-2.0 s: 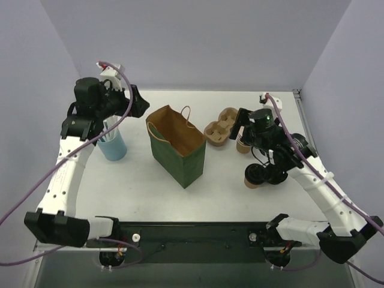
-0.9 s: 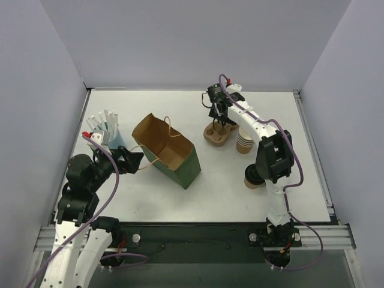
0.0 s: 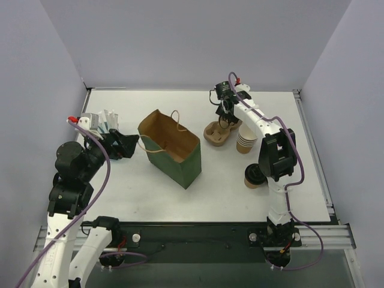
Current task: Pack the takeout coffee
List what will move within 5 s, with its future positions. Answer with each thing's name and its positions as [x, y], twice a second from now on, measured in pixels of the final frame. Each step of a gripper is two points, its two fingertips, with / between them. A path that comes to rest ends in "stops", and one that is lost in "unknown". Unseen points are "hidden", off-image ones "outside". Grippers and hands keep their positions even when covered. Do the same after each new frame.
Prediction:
brown pulp cup carrier: [222, 127] [222, 127] [222, 127] [222, 127] [222, 127] [222, 127] [222, 127] [222, 127] [223, 127] [223, 125] [225, 118]
robot's left gripper: [118, 133]/[138, 134] [116, 136]/[136, 136] [112, 145]/[133, 145] [109, 147]/[131, 146] stops
robot's right gripper: [224, 115]/[232, 118] [222, 117]/[230, 121] [221, 118]/[228, 122] [221, 121]/[228, 124] [219, 120]/[228, 125] [220, 120]/[228, 124] [220, 121]/[229, 125] [221, 122]/[227, 125] [222, 122]/[228, 125] [223, 120]/[228, 122] [224, 112]/[230, 114]

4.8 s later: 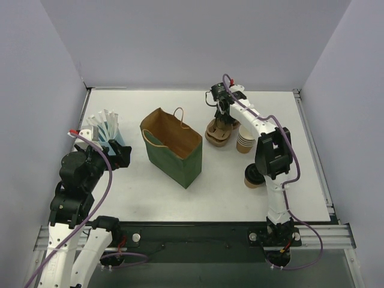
green paper bag: [172, 148] [172, 148] [172, 148] [172, 148] [172, 148] [172, 148] [173, 148] [175, 149] [177, 149] [179, 149] [181, 148]
brown pulp cup carrier: [223, 123] [229, 107] [223, 100] [208, 104] [200, 108] [187, 115] [175, 113] [166, 114] [170, 123] [175, 129] [179, 127]
robot's left gripper: [109, 148]/[130, 146] [110, 146]/[129, 143] [117, 131]/[134, 125] [126, 126]/[138, 116] [136, 130]/[148, 118] [135, 135]/[145, 125] [138, 132]/[148, 123] [145, 128]/[146, 127] [148, 128]/[148, 128] [152, 129]/[152, 129] [153, 130]/[153, 130]
robot's right gripper: [224, 118]/[229, 120] [226, 95]/[233, 96] [219, 95]/[226, 94] [201, 104]/[208, 101] [196, 107]/[202, 104] [183, 119]/[188, 114] [165, 117]/[171, 113] [162, 114]/[168, 109] [167, 123]/[173, 118] [173, 131]/[179, 126] [178, 125]/[184, 120]

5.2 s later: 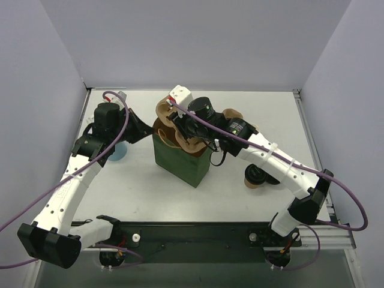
brown pulp cup carrier: [181, 125] [182, 133] [182, 137] [183, 140] [181, 143] [183, 141] hidden hidden hidden hidden hidden
robot's left gripper: [153, 130]/[153, 130] [154, 130]/[154, 130] [155, 130]/[155, 130] [155, 132]/[155, 132] [155, 135]/[155, 135] [155, 136]/[155, 136] [148, 138]/[154, 136] [134, 124]/[145, 120] [143, 118]/[156, 118] [148, 120]/[159, 121] [154, 125]/[154, 125]
robot's right gripper: [178, 124]/[184, 119] [178, 131]/[183, 125] [180, 139]/[184, 134] [180, 141]/[184, 136] [174, 142]/[179, 138] [180, 146]/[184, 142] [179, 150]/[187, 141] [176, 133]/[186, 126] [204, 122]/[219, 121] [206, 129]/[217, 129] [212, 135]/[212, 135]

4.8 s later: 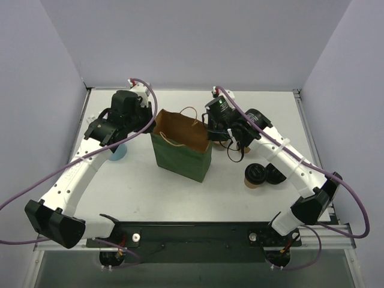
green paper bag: [181, 146] [184, 150] [181, 153] [184, 156] [185, 164] [188, 171] [190, 170] [187, 166] [186, 166] [184, 162] [180, 153]
brown pulp cup carrier: hidden hidden [185, 162] [185, 163] [185, 166] [186, 169] [186, 170] [186, 168] [186, 168] [185, 163] hidden
robot's left gripper: [152, 123]/[156, 123] [151, 133]/[161, 133] [129, 125]/[146, 123] [118, 131]/[135, 128] [117, 133]/[134, 130] [115, 135]/[132, 132] [125, 144]/[139, 142] [138, 167]/[150, 165] [146, 165]/[158, 163] [152, 158]/[152, 158] [151, 150]/[151, 150]
robot's right gripper: [210, 135]/[212, 135] [215, 139]/[215, 139] [209, 138]/[209, 138] [211, 150]/[211, 150] [212, 155]/[212, 155] [216, 159]/[216, 159] [217, 156]/[217, 156] [212, 154]/[212, 154] [213, 154]/[213, 154] [211, 150]/[211, 150] [208, 150]/[212, 147]

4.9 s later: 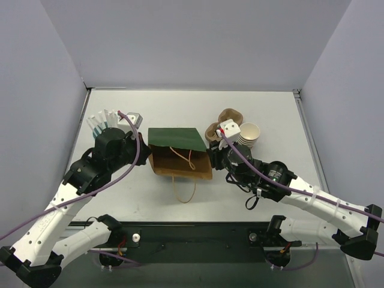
green paper bag: [179, 154] [181, 151] [183, 153] [183, 158] [181, 160] stops
brown pulp cup carrier: hidden [177, 146] [177, 150] [178, 153] [180, 155] [181, 156] [181, 156] stops
brown coffee cup with black lid: hidden [254, 176] [254, 176] [254, 176] [254, 176] [254, 176] [254, 176] [254, 176] [250, 164] [246, 151] [227, 140]
robot's left gripper: [151, 150]/[151, 150] [152, 150]/[152, 150] [154, 155]/[154, 155] [154, 159]/[154, 159] [149, 159]/[149, 159] [150, 161]/[150, 161] [150, 161]/[150, 161] [150, 161]/[150, 161] [150, 161]/[150, 161] [149, 161]/[149, 161] [151, 158]/[151, 158]
robot's right gripper: [207, 149]/[211, 147] [213, 146]/[218, 144] [240, 121]/[255, 122] [254, 123]/[262, 124] [256, 133]/[270, 135] [249, 165]/[269, 169] [248, 168]/[267, 171] [248, 171]/[265, 175] [249, 172]/[265, 174] [251, 158]/[268, 159] [234, 145]/[250, 137]

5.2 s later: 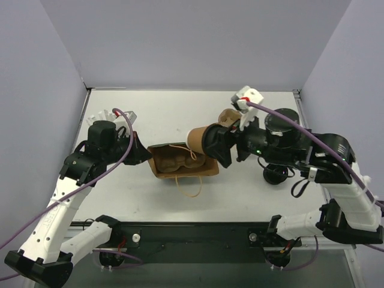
brown coffee cup with black lid: [204, 140] [171, 162] hidden hidden hidden hidden hidden hidden hidden hidden hidden
robot's left gripper: [151, 155]/[151, 155] [151, 155]/[151, 155] [154, 160]/[154, 160] [155, 161]/[155, 161] [158, 164]/[158, 164] [160, 164]/[160, 164] [159, 161]/[159, 161] [158, 162]/[158, 162] [161, 163]/[161, 163] stops
robot's right gripper: [208, 148]/[223, 134] [175, 171]/[185, 152] [175, 174]/[180, 155] [189, 171]/[191, 154] [191, 164]/[191, 148] [189, 159]/[187, 143] [190, 163]/[188, 148] [192, 162]/[189, 147] [197, 163]/[194, 148] [197, 161]/[194, 146] [198, 158]/[195, 143]

